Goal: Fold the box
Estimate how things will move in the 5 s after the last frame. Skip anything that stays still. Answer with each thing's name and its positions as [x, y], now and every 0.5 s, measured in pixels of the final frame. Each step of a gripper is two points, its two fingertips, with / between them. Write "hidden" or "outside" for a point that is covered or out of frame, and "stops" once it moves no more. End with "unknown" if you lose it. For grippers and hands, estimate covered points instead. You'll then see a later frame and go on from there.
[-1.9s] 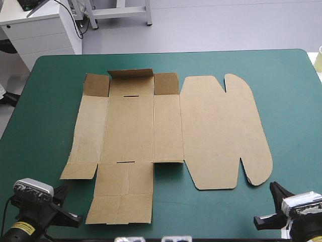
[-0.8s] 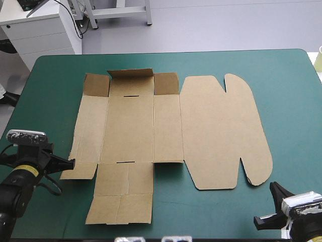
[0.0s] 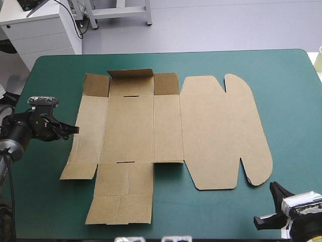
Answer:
brown cardboard box: [166, 139] [166, 139] [166, 139] [166, 139] [167, 139] [166, 140] [162, 146] [168, 153] [164, 160] [163, 164] [165, 166]
left gripper: [60, 133]/[70, 128] [76, 140]/[78, 133] [77, 141]/[79, 133] [80, 143]/[83, 137] [93, 142]/[96, 138] [97, 139]/[99, 137] [95, 129]/[98, 128] [111, 113]/[113, 114] [127, 101]/[129, 103] [139, 103]/[140, 106] [142, 110]/[142, 113]

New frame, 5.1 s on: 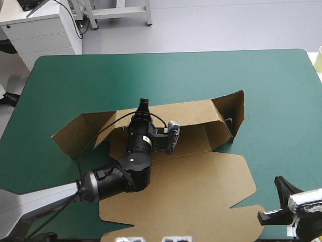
brown cardboard box: [165, 166] [166, 166] [165, 167] [162, 166] [161, 167] stops
left gripper: [142, 111]/[142, 114] [143, 111]/[143, 114] [143, 109]/[143, 113] [137, 105]/[137, 108] [137, 104]/[137, 107] [137, 104]/[137, 107] [137, 104]/[137, 107] stops
right gripper: [276, 178]/[280, 176] [274, 131]/[277, 129] [256, 89]/[258, 87] [243, 90]/[245, 88] [234, 97]/[237, 95] [228, 113]/[230, 111] [223, 131]/[225, 130] [222, 144]/[226, 141] [228, 135]/[243, 128] [240, 121]/[255, 113] [233, 111]/[245, 106]

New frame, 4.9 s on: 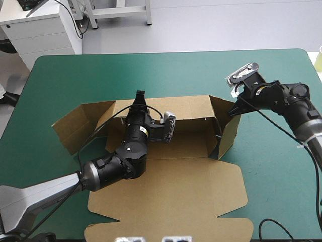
brown cardboard box: [159, 167] [158, 167] [157, 168] [157, 168] [157, 168] [155, 165] [157, 165] [161, 166] [170, 165] [193, 159] [196, 150]
left gripper: [140, 103]/[140, 107] [140, 103]/[140, 107] [140, 103]/[140, 107] [140, 103]/[140, 107] [139, 103]/[139, 107] [136, 103]/[136, 107] [139, 104]/[138, 111] [148, 104]/[145, 120] [142, 101]/[139, 129] [111, 97]/[119, 128] [89, 99]/[105, 120]
right gripper: [235, 109]/[249, 103] [223, 123]/[226, 121] [217, 134]/[219, 132] [212, 135]/[213, 132] [201, 138]/[203, 135] [194, 132]/[201, 127] [194, 126]/[206, 119] [194, 123]/[202, 118] [198, 119]/[204, 116] [215, 103]/[219, 101] [219, 90]/[222, 89]

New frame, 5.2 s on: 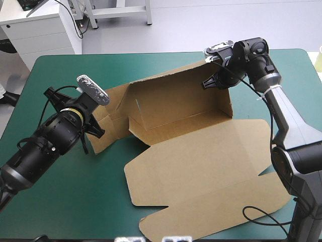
brown cardboard box: [192, 147] [190, 149] [188, 150] [188, 154] [191, 160] [192, 161] [192, 161] [190, 160] [197, 158] [208, 144] [212, 138]
left gripper: [82, 100]/[100, 116] [81, 106]/[98, 119] [79, 113]/[97, 122] [70, 122]/[89, 129] [47, 137]/[70, 144] [47, 138]/[70, 144] [47, 138]/[70, 144] [47, 138]/[70, 144] [47, 138]/[70, 144] [46, 133]/[68, 137] [32, 130]/[53, 131]
right gripper: [217, 88]/[221, 87] [217, 93]/[221, 92] [217, 98]/[221, 97] [219, 104]/[222, 103] [223, 111]/[227, 110] [220, 103]/[232, 101] [222, 102]/[234, 99] [219, 111]/[225, 110] [224, 103]/[228, 102] [241, 89]/[245, 88] [251, 83]/[255, 82]

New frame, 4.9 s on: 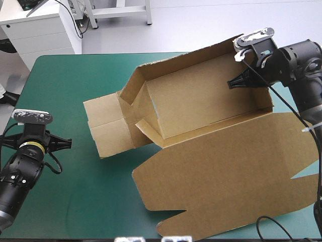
brown cardboard box: [213, 139] [207, 134] [201, 130] [196, 129] [202, 135] [205, 135] [207, 135] [209, 135] [209, 136] [200, 140] [192, 143]
left gripper: [28, 131]/[50, 132] [56, 127]/[69, 127] [85, 124]/[88, 123] [112, 116]/[113, 114] [123, 115]/[123, 113] [129, 110]/[129, 108] [138, 100]/[138, 97] [143, 99]/[144, 92] [145, 98]/[148, 88] [141, 96]/[145, 89] [136, 94]/[142, 90]
right gripper: [252, 83]/[255, 82] [250, 79]/[254, 78] [249, 75]/[253, 74] [242, 74]/[246, 73] [236, 80]/[239, 79] [235, 81]/[238, 80] [236, 81]/[239, 80] [237, 81]/[240, 80] [237, 81]/[240, 80] [229, 85]/[233, 84] [222, 88]/[225, 88]

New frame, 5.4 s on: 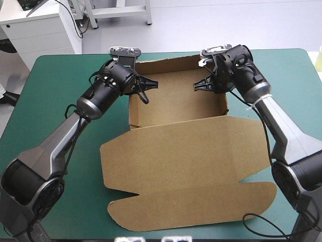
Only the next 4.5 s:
brown cardboard box: [184, 146] [183, 155] [181, 153] [182, 153] [182, 153] [182, 153] [182, 153] [182, 153] [210, 147] [237, 141]
left gripper: [132, 92]/[140, 91] [135, 103]/[139, 103] [135, 103]/[139, 103] [132, 106]/[145, 106] [108, 86]/[125, 85] [75, 70]/[97, 71] [27, 122]/[60, 122] [8, 161]/[43, 159] [3, 170]/[39, 167] [2, 171]/[37, 168]
right gripper: [215, 91]/[219, 91] [210, 102]/[214, 102] [210, 106]/[215, 105] [206, 96]/[220, 93] [215, 79]/[231, 76] [224, 63]/[241, 60] [219, 79]/[235, 76] [213, 99]/[219, 98] [240, 101]/[244, 100] [268, 98]/[272, 97]

